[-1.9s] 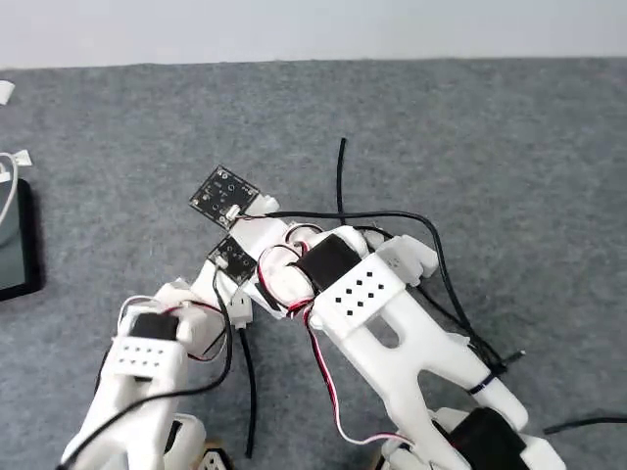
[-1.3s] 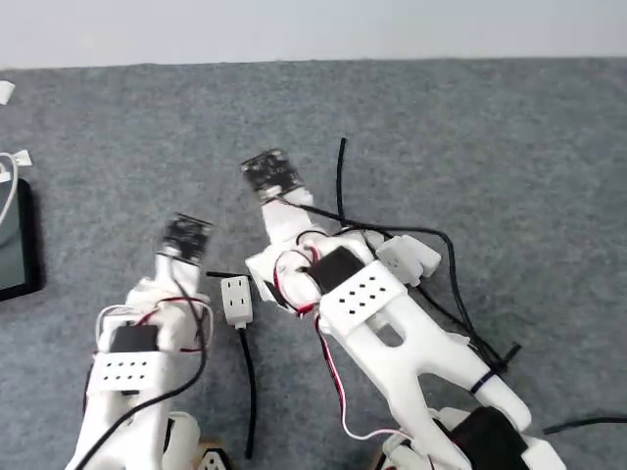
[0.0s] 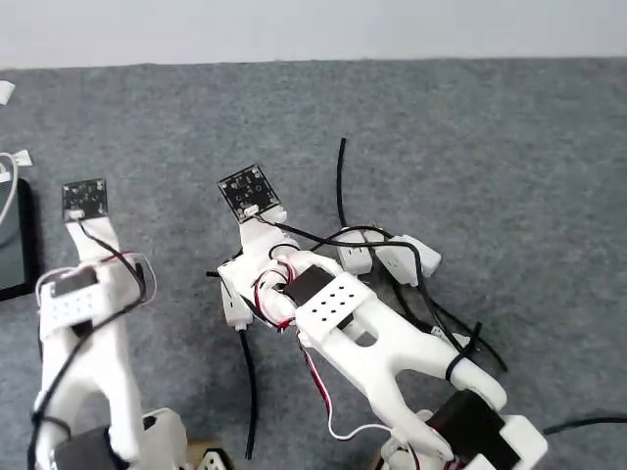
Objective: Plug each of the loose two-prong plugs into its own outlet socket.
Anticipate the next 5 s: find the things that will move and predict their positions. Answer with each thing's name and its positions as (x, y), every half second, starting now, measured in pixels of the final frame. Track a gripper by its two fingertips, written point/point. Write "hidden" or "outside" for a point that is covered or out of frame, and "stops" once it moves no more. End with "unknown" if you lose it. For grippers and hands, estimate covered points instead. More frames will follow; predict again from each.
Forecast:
white outlet socket with black cord: (237, 305) (237, 305) (239, 307) (238, 309) (233, 310) (228, 313) (224, 317) (211, 330) (244, 311) (416, 220) hidden
white two-prong plug with black cord: hidden hidden hidden (229, 288) (221, 288) (204, 291) (194, 303) (175, 316) (191, 297) (355, 199) (617, 280)
left gripper: (116, 286)/(143, 281) (114, 284)/(141, 279) (114, 284)/(141, 279) (114, 284)/(141, 279) (107, 284)/(134, 278) (105, 284)/(133, 277) (104, 285)/(132, 277) (99, 287)/(127, 278) (98, 288)/(125, 278) (125, 286)/(155, 282) (182, 284)/(214, 286)
right gripper: (235, 294)/(249, 284) (233, 294)/(247, 284) (237, 300)/(251, 288) (234, 301)/(248, 288) (224, 301)/(238, 288) (213, 304)/(228, 291) (205, 313)/(219, 298) (190, 326)/(202, 309) (214, 298)/(226, 282) (384, 210)/(394, 194) outside

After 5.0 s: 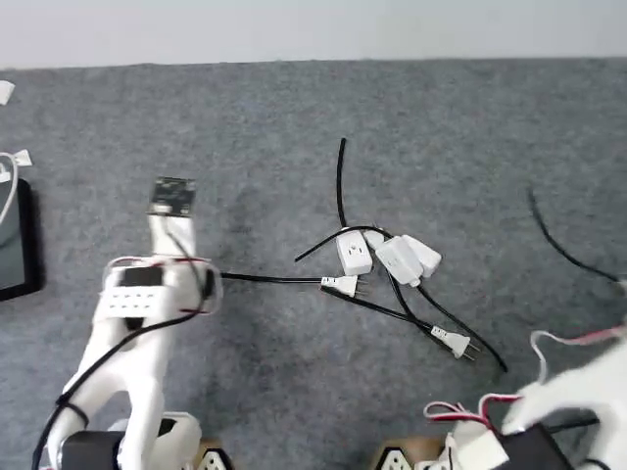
white two-prong plug with black cord: (617, 280) (602, 328) (602, 336) stops
white outlet socket with black cord: (404, 265) (404, 265) (404, 265) (404, 265) (400, 262) (388, 253) (388, 249) (386, 236) (386, 231) stops
white outlet socket with black cord: (415, 253) (415, 253) (416, 252) (417, 252) (430, 234) stops
left gripper: (182, 284)/(214, 286) (274, 274)/(315, 278) (337, 266)/(386, 264) (384, 266)/(425, 258) (386, 257)/(415, 251) (376, 249)/(404, 245) (377, 243)/(410, 242) (373, 229)/(417, 231) (369, 226)/(408, 229) (368, 223)/(411, 227) (362, 223)/(399, 226)

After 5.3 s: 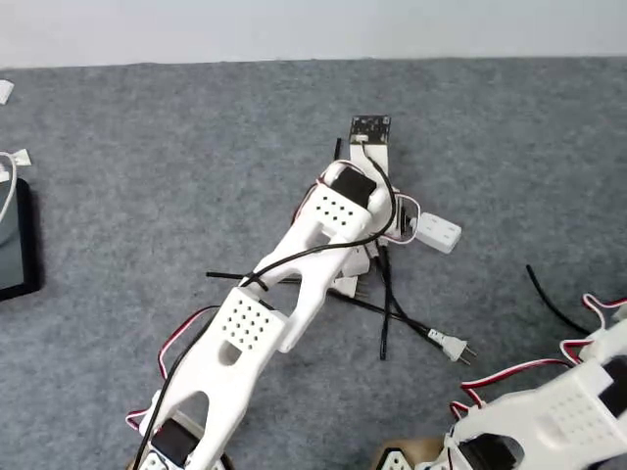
white outlet socket with black cord: (378, 231) (363, 231) (327, 250) (284, 274) (252, 290) (244, 292) stops
white outlet socket with black cord: (351, 248) (338, 251) stops
left gripper: (361, 223)/(392, 225) (349, 222)/(377, 225) (313, 242)/(341, 245) (270, 267)/(299, 271) (237, 287)/(266, 288) (212, 289)/(245, 286) (230, 283)/(268, 286) (237, 285)/(271, 290) (225, 291)/(253, 293) (251, 285)/(284, 290) (238, 290)/(270, 290)

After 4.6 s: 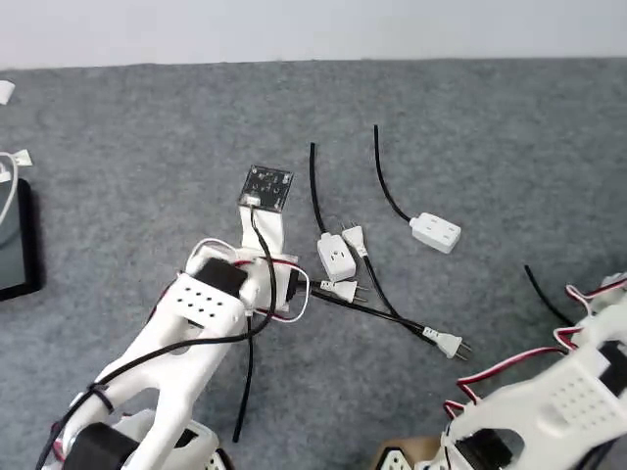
white outlet socket with black cord: (247, 292) (245, 292) (231, 295) stops
left gripper: (257, 284)/(290, 289) (233, 292)/(265, 291) (212, 292)/(243, 289) (202, 277)/(234, 274) (199, 279)/(234, 275) (208, 296)/(249, 289) (214, 294)/(247, 289) stops
right gripper: outside outside outside outside (508, 277)/(527, 275) (436, 319)/(451, 301) (425, 339)/(440, 316) (425, 358)/(436, 325) (422, 365)/(433, 327) (429, 335)/(439, 304) (426, 335)/(441, 309)

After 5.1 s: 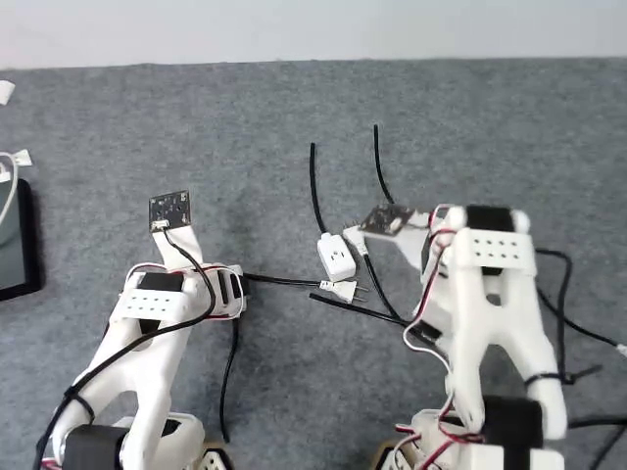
white two-prong plug with black cord: (435, 340) (435, 340) (435, 340) (435, 338) (441, 330) (469, 324) (542, 319) (565, 321) (572, 321) stops
white two-prong plug with black cord: (358, 245) (358, 245) (358, 245) (358, 244) (361, 244) (379, 248) (437, 253) (448, 265) stops
left gripper: (214, 293)/(245, 288) (212, 288)/(249, 276) stops
right gripper: (425, 337)/(441, 311) (423, 340)/(440, 320) (422, 343)/(439, 325) (428, 343)/(437, 324) (437, 337)/(445, 320) (466, 332)/(476, 316) (538, 329)/(554, 320) (561, 331)/(578, 324) (568, 331)/(586, 327) (568, 329)/(586, 325) (572, 327)/(590, 325)

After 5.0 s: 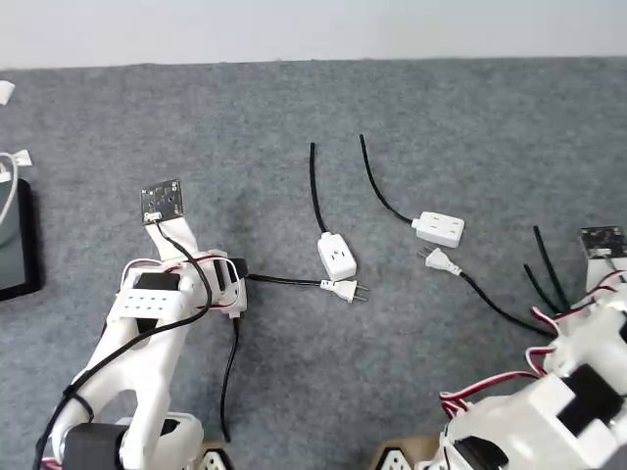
white outlet socket with black cord: (231, 295) (228, 296) (218, 298) (215, 304) (229, 311) (238, 316) (241, 317) (243, 318) (241, 316) (231, 308) (221, 300)
white two-prong plug with black cord: (576, 318) (562, 300) (487, 262) (381, 251) (336, 265) (308, 275) (305, 279) (303, 282) (306, 281) (316, 273) (327, 265)
left gripper: (211, 286)/(247, 274) (209, 286)/(242, 277) (199, 287)/(229, 284) (196, 293)/(225, 295) (212, 299)/(239, 308) (222, 304)/(248, 316) (225, 304)/(250, 318) (228, 305)/(252, 320) (225, 304)/(249, 316) (215, 299)/(241, 303) (204, 294)/(233, 289)
right gripper: (572, 327)/(590, 325) (556, 310)/(574, 307) (482, 277)/(499, 272) (378, 271)/(395, 260) (333, 283)/(349, 270) (304, 291)/(320, 277) (301, 293)/(317, 280) (298, 296)/(314, 282) (299, 295)/(315, 282) (308, 289)/(324, 277) (316, 283)/(333, 272)

